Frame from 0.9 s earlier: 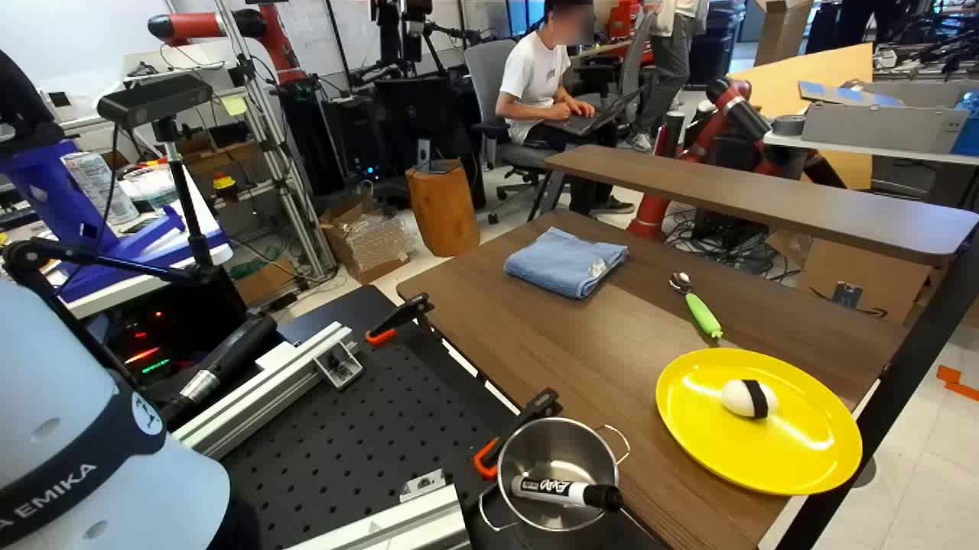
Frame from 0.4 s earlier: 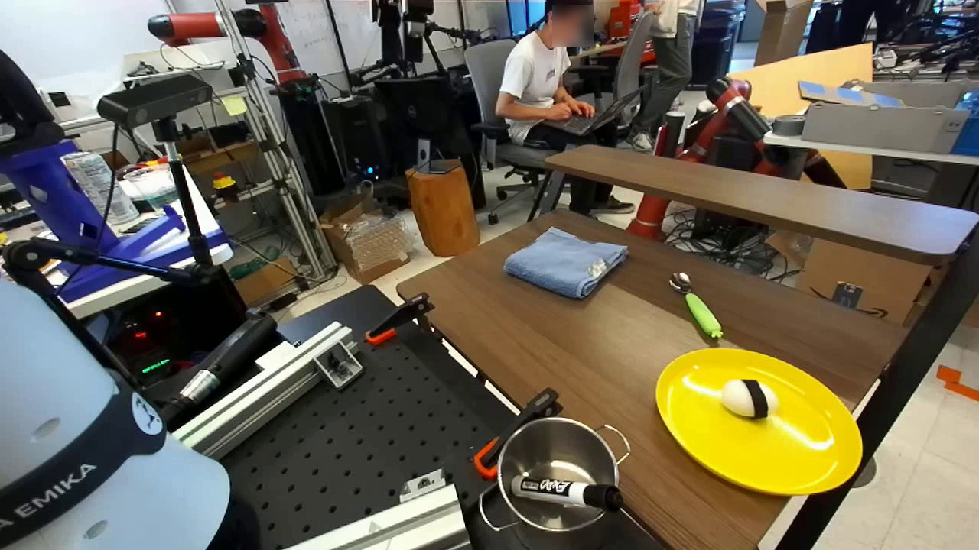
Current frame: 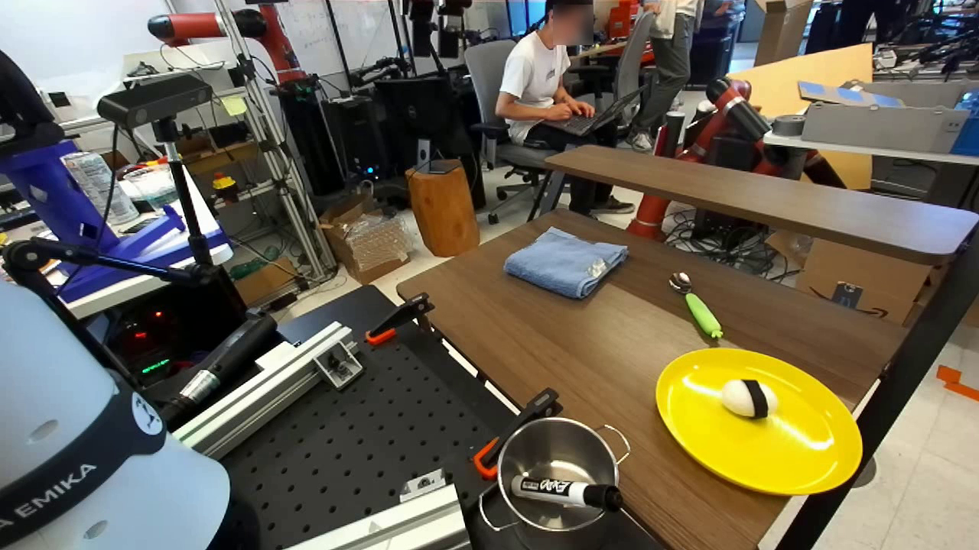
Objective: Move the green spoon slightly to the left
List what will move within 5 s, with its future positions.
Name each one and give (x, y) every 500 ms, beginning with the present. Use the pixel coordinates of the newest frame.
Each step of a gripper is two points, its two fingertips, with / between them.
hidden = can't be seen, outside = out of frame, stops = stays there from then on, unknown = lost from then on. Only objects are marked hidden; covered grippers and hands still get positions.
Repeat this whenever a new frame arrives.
gripper: (451, 56)/(425, 56) (547, 74)/(504, 72) (660, 106)/(589, 113) (758, 158)/(669, 173) (751, 214)/(670, 218) (740, 261)/(665, 256) (729, 293)/(660, 286) (747, 299)/(677, 293) (739, 319)/(678, 315) (725, 319)/(700, 318) (722, 319)/(705, 319)

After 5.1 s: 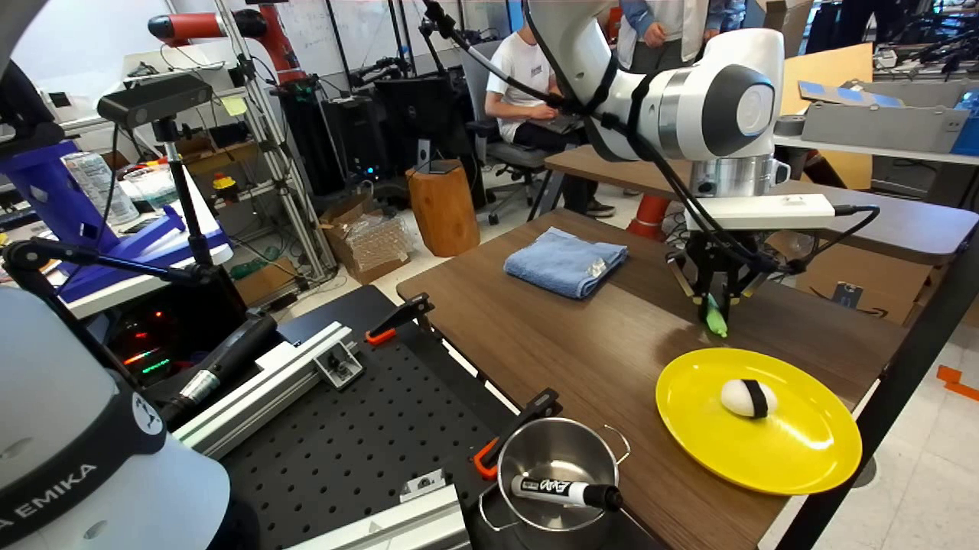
green-handled spoon: (710, 307) (719, 305) (714, 295) (693, 292) (655, 298) (609, 306) (580, 313) (580, 324) (583, 332) stops
gripper: (722, 319)/(705, 319) (737, 318)/(720, 320) (730, 301)/(714, 306) (717, 293)/(703, 301) (661, 298)/(650, 308) (620, 310)/(612, 320) (594, 311)/(588, 321) (601, 320)/(593, 331) (612, 309)/(585, 340) (616, 301)/(582, 337) (626, 267)/(588, 303)

